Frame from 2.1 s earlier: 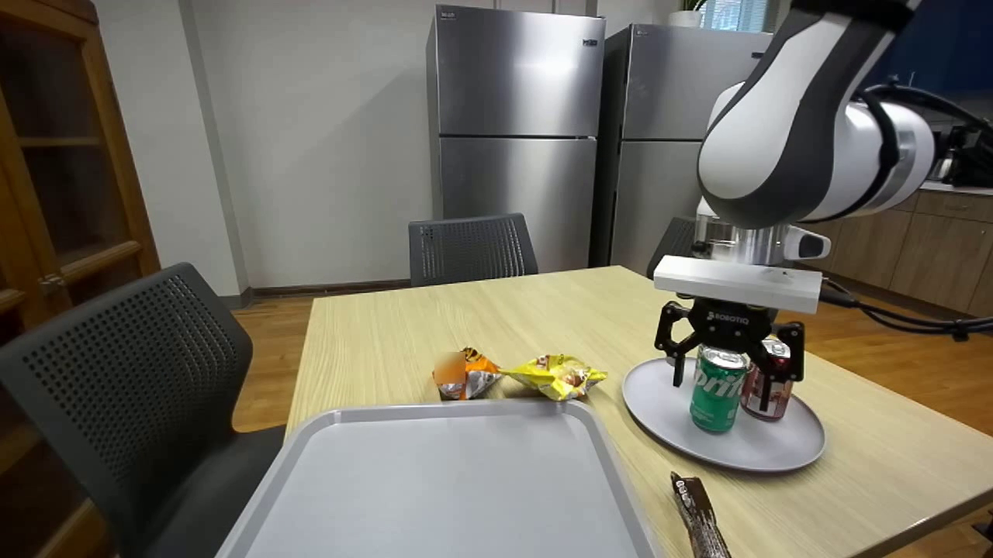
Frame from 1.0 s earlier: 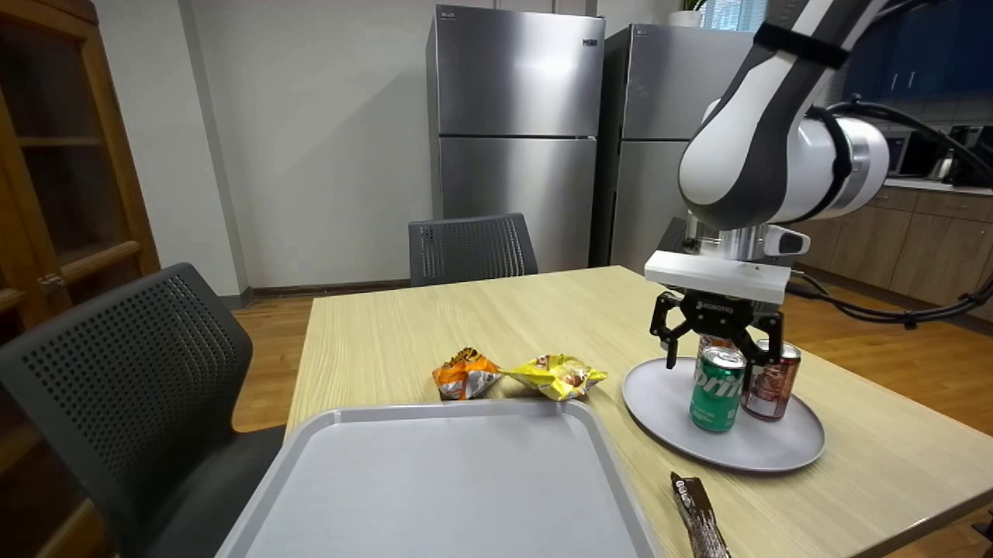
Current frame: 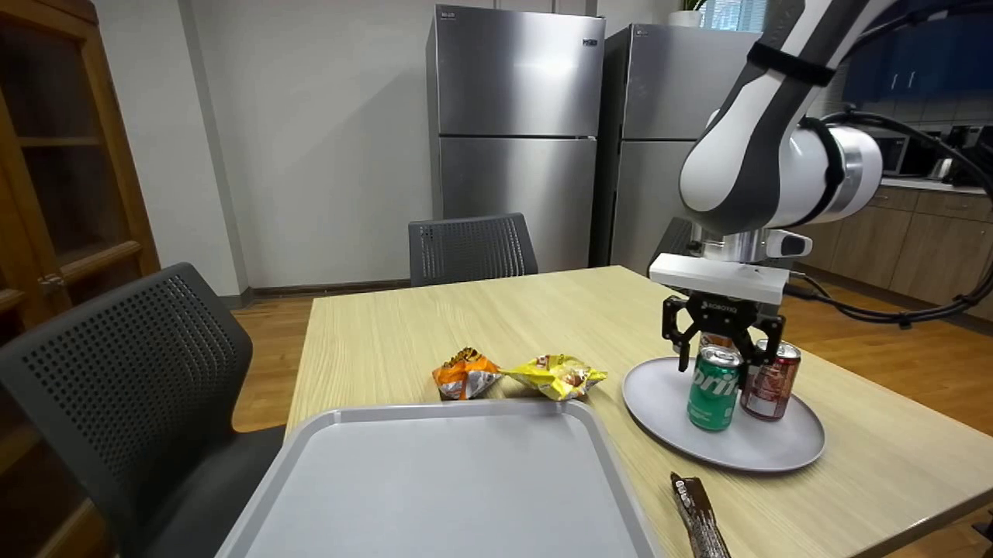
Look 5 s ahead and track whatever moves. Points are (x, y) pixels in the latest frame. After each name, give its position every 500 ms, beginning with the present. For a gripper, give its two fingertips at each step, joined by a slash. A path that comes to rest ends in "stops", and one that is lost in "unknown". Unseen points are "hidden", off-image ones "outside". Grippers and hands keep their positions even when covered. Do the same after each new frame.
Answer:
green Sprite can: (714, 389) (704, 380) (674, 360) (616, 350) (541, 365) (466, 393) (402, 426) (355, 454) (343, 473) stops
gripper: (743, 385)/(685, 370) (734, 383)/(689, 372) (704, 357)/(659, 347) (645, 344)/(596, 337) (570, 354)/(517, 351) (494, 384)/(439, 385) (431, 411)/(373, 417) (385, 439)/(324, 447) (373, 457)/(313, 467) (381, 431)/(293, 443) (396, 378)/(313, 384)

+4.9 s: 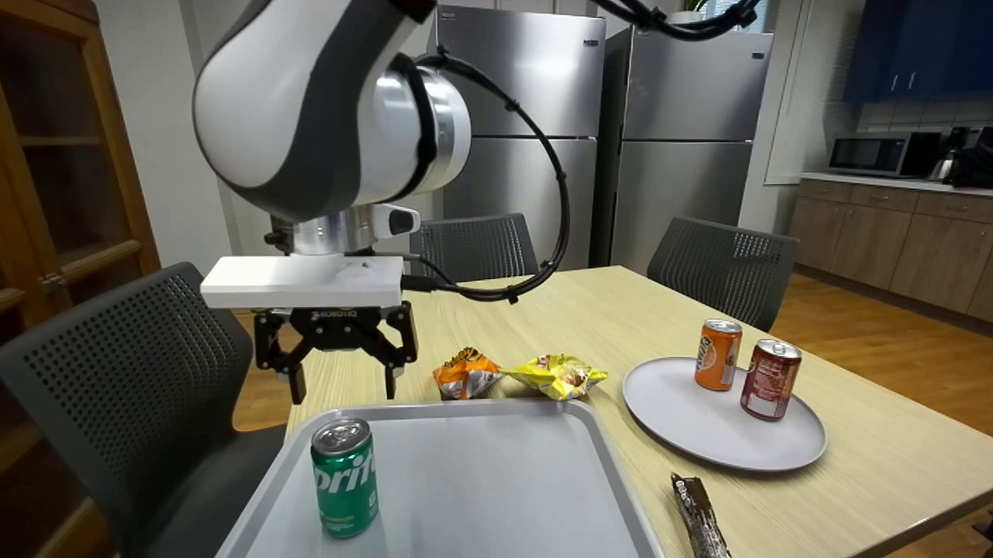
gripper: (388, 393)/(304, 401) (431, 350)/(353, 353) (489, 331)/(412, 337) (572, 330)/(498, 339) (646, 326)/(576, 333) (701, 313)/(631, 315) (747, 305)/(677, 303) (781, 301)/(710, 297) (796, 310)/(724, 304) (787, 317)/(718, 309) (769, 318)/(706, 311)

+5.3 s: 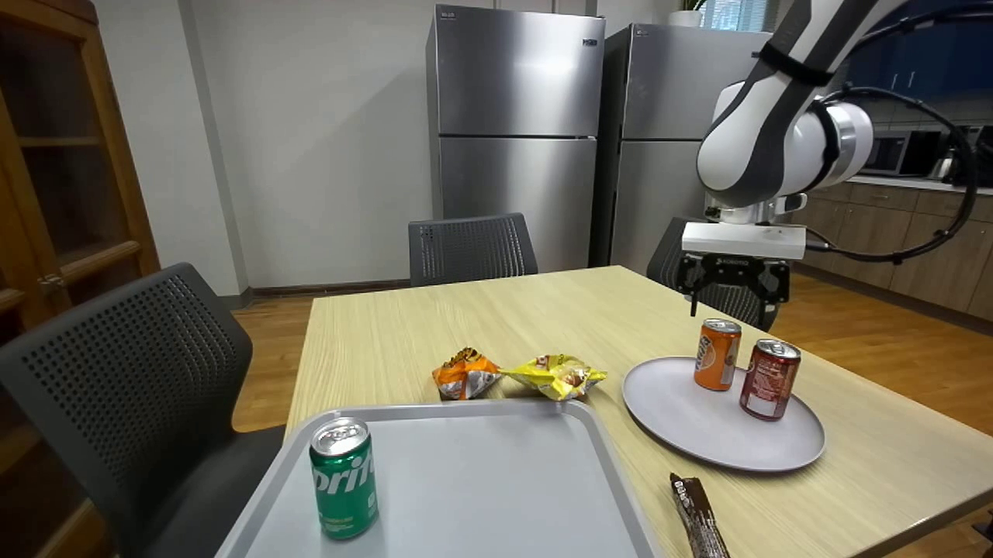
orange soda can: (717, 355) (715, 355) (713, 353) (703, 340) (674, 318) (621, 319) (559, 339) (504, 364) (466, 387) (440, 403) (428, 411)
gripper: (758, 323)/(697, 316) (748, 337)/(689, 330) (738, 344)/(699, 339) (729, 329)/(690, 324) (703, 308)/(661, 302) (648, 303)/(603, 298) (585, 322)/(535, 319) (533, 346)/(481, 343) (494, 369)/(441, 367) (467, 385)/(417, 384) (453, 393)/(406, 392)

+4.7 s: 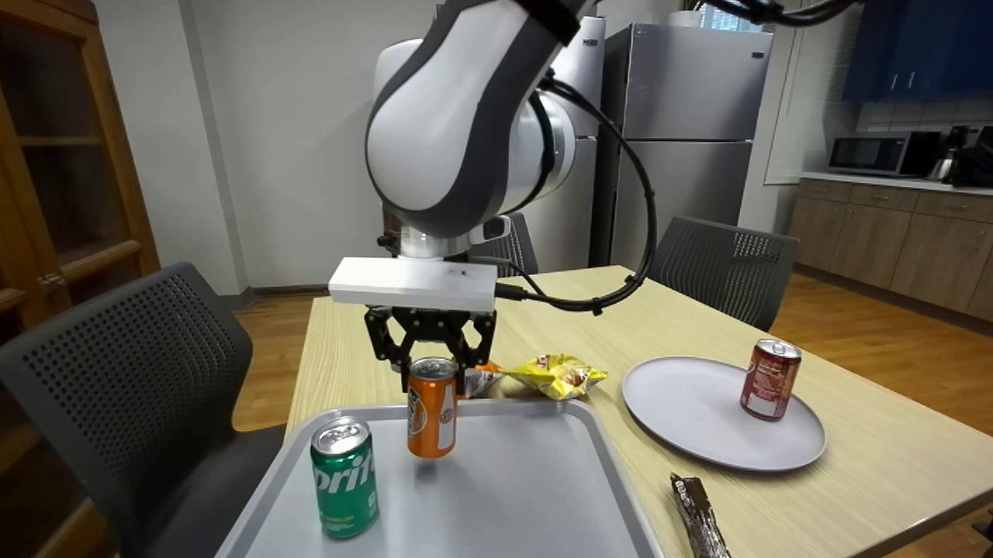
gripper: (459, 389)/(410, 388) (452, 395)/(405, 394) (455, 373)/(385, 372) (476, 335)/(408, 331) (528, 320)/(461, 317) (594, 317)/(524, 314) (669, 311)/(596, 309) (740, 307)/(663, 302) (801, 321)/(719, 309) (843, 326)/(758, 312) (862, 334)/(775, 319)

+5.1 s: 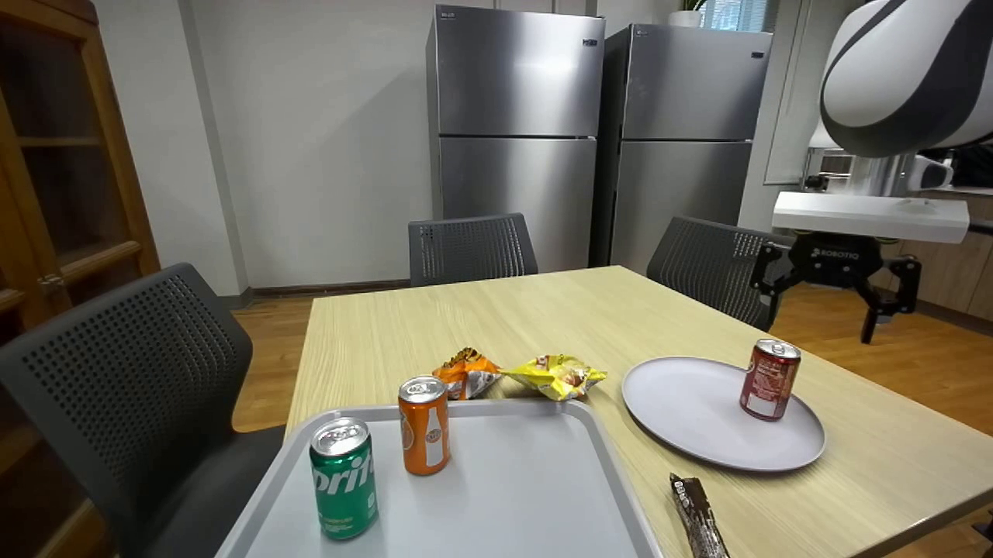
dark red soda can: (770, 380) (770, 380) (770, 380) (770, 380) (772, 381) (775, 383) (772, 379) (739, 363) (696, 350) (636, 363) (578, 380)
gripper: (862, 338)/(775, 323) (845, 345)/(763, 330) (827, 356)/(751, 342) (823, 370)/(749, 356) (828, 372)/(753, 357) (819, 373)/(759, 360) (807, 370)/(758, 359) (785, 350)/(734, 339) (733, 339)/(681, 328) (671, 348)/(617, 338) (606, 355)/(549, 347)

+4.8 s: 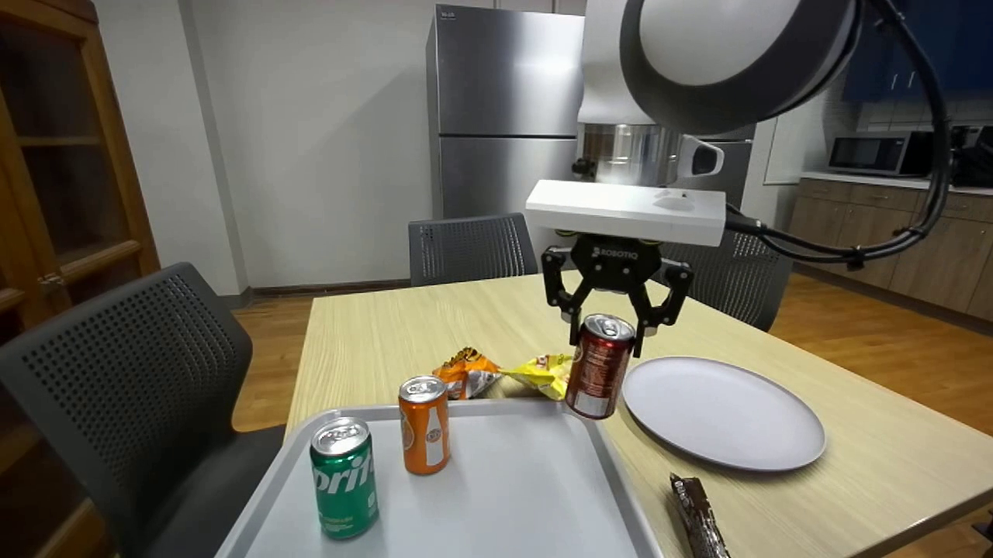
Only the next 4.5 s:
dark red soda can: (599, 366) (547, 401) (518, 432) (520, 456) (528, 455) (531, 457) (532, 460) stops
gripper: (633, 351)/(577, 342) (570, 373)/(512, 367) (547, 413)/(486, 412) (552, 433)/(494, 432) (558, 431)/(502, 430) (561, 434)/(503, 433) (557, 399)/(477, 395) (551, 352)/(470, 347) (561, 332)/(480, 326) (563, 333)/(481, 328)

